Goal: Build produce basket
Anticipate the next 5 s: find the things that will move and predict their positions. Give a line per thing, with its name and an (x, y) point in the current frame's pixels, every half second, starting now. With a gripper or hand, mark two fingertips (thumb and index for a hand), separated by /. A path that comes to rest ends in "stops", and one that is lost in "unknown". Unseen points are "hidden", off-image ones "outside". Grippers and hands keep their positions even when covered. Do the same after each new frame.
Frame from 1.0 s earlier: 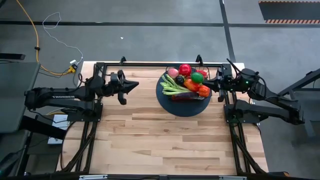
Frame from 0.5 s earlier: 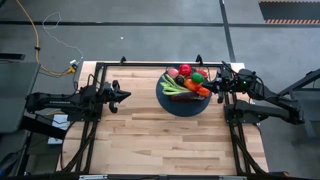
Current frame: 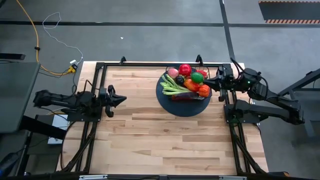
robot's left gripper: (127, 98)/(127, 98) (125, 99)/(125, 99) (126, 103)/(126, 103) (126, 102)/(126, 102) (126, 101)/(126, 101) (126, 101)/(126, 102) (126, 101)/(126, 101) (126, 101)/(126, 101) (126, 101)/(126, 101) (126, 103)/(126, 103) (126, 105)/(126, 106)
robot's right gripper: (202, 82)/(202, 82) (203, 83)/(203, 83) (203, 83)/(203, 83) (204, 84)/(204, 84) (215, 90)/(215, 90) (203, 95)/(203, 95) (201, 101)/(201, 101) (198, 105)/(198, 105) (198, 104)/(198, 104) stops

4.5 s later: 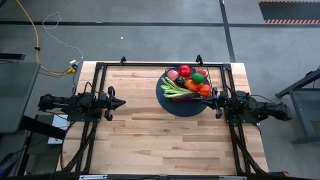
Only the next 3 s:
human hand: outside outside outside outside (1, 150)/(11, 152) (5, 154)/(13, 156) (6, 156)/(14, 157)

